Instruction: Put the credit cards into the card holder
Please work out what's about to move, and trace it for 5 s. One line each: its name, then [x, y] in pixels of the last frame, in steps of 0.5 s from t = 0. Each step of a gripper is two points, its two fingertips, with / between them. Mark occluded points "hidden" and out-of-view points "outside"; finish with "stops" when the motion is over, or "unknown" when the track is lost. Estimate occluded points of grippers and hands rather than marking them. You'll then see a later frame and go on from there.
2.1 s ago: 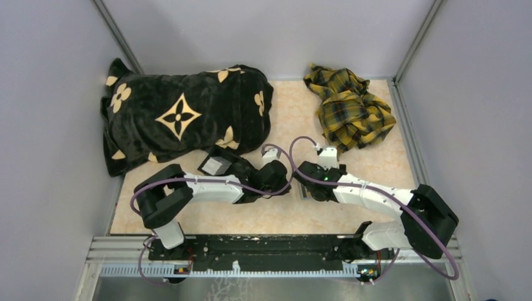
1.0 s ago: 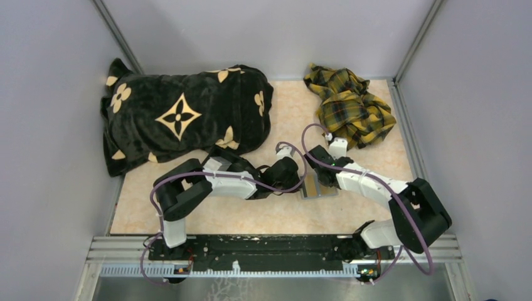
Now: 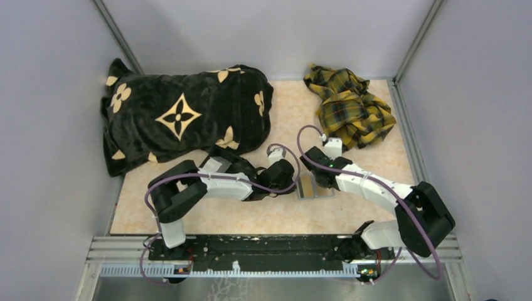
beige card holder: [315, 186] [312, 187] [302, 185] [299, 185] stops
robot's left gripper: [295, 185]/[295, 185] [290, 185]/[290, 185] [280, 181]/[280, 181] [278, 182]/[278, 182] [278, 182]/[278, 182] [278, 182]/[278, 182] [278, 183]/[278, 183] [277, 184]/[277, 184] stops
robot's right gripper: [332, 178]/[332, 178] [317, 173]/[319, 173] [316, 178]/[327, 178] [314, 180]/[325, 179] [321, 181]/[322, 181] [313, 176]/[313, 175] [299, 176]/[299, 176] [282, 179]/[282, 179] [273, 181]/[283, 178] [279, 173]/[289, 172] [319, 181]/[325, 183]

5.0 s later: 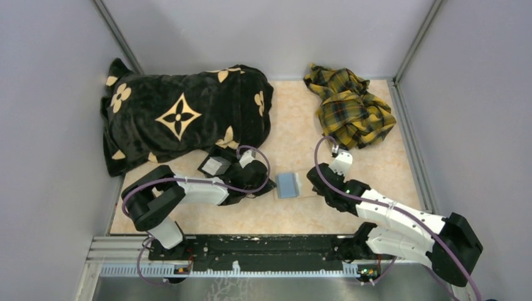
beige card holder: [296, 185] [297, 185] [297, 185] [295, 187] [293, 188] [290, 188] [288, 188] [287, 188] [285, 188] [278, 191] [275, 194]
robot's left gripper: [273, 186]/[273, 186] [273, 186]/[273, 186] [273, 186]/[273, 186] [273, 186]/[273, 186] [274, 186]/[274, 186] [274, 186]/[274, 186] [275, 185]/[275, 185] [275, 185]/[275, 185] [275, 186]/[275, 186] [269, 190]/[269, 190] [262, 195]/[262, 195]
robot's right gripper: [319, 181]/[325, 183] [325, 184]/[330, 186] [323, 176]/[327, 179] [313, 180]/[317, 183] [309, 184]/[314, 187] [303, 182]/[307, 185] [294, 173]/[298, 176] [283, 173]/[290, 177] [281, 176]/[288, 180] [281, 177]/[288, 181] [281, 180]/[289, 184]

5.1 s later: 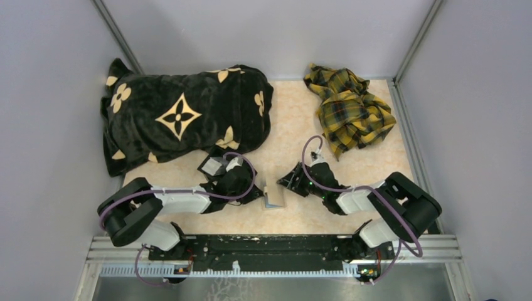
robot's left gripper: [263, 194]/[263, 194] [265, 194]/[265, 194] [265, 194]/[265, 194] [267, 194]/[267, 194] [263, 200]/[263, 200] [257, 198]/[257, 198] [261, 188]/[268, 190] [264, 190]/[272, 192] [264, 200]/[271, 195] [265, 199]/[268, 190] [268, 194]/[269, 184]
robot's right gripper: [278, 181]/[286, 185] [275, 193]/[281, 196] [275, 198]/[280, 201] [272, 200]/[274, 202] [274, 199]/[275, 199] [276, 192]/[277, 192] [280, 199]/[282, 199] stops

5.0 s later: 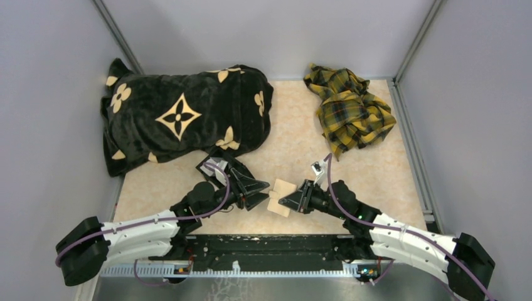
robot's left gripper: [268, 194]/[269, 184] [267, 194]/[268, 185] [268, 199]/[270, 189] [270, 199]/[271, 189] [269, 197]/[270, 187] [270, 193]/[273, 185] [270, 185]/[273, 181] [267, 179]/[276, 176] [258, 184]/[271, 182] [250, 188]/[265, 185] [248, 194]/[263, 190]
robot's right gripper: [280, 200]/[281, 200] [280, 200]/[281, 200] [280, 200]/[281, 200] [278, 200]/[279, 200] [277, 201]/[278, 201] [275, 200]/[276, 200] [274, 197]/[275, 197] [275, 197]/[276, 197] [282, 193]/[283, 193] [310, 179]/[312, 179] [313, 184]/[315, 183]

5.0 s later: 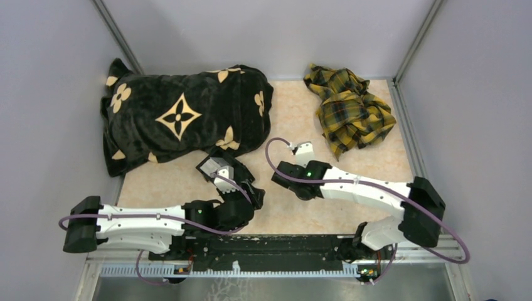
robot's left gripper: [249, 193]/[263, 190] [246, 196]/[260, 192] [243, 198]/[257, 194] [246, 200]/[261, 197] [265, 191]/[279, 190] [271, 196]/[281, 193] [274, 199]/[283, 195] [275, 197]/[283, 193] [276, 196]/[284, 192] stops
robot's right gripper: [314, 183]/[316, 183] [303, 189]/[306, 188] [285, 196]/[297, 191] [271, 191]/[287, 185] [288, 182]/[301, 178] [289, 185]/[299, 180] [292, 185]/[300, 182] stops

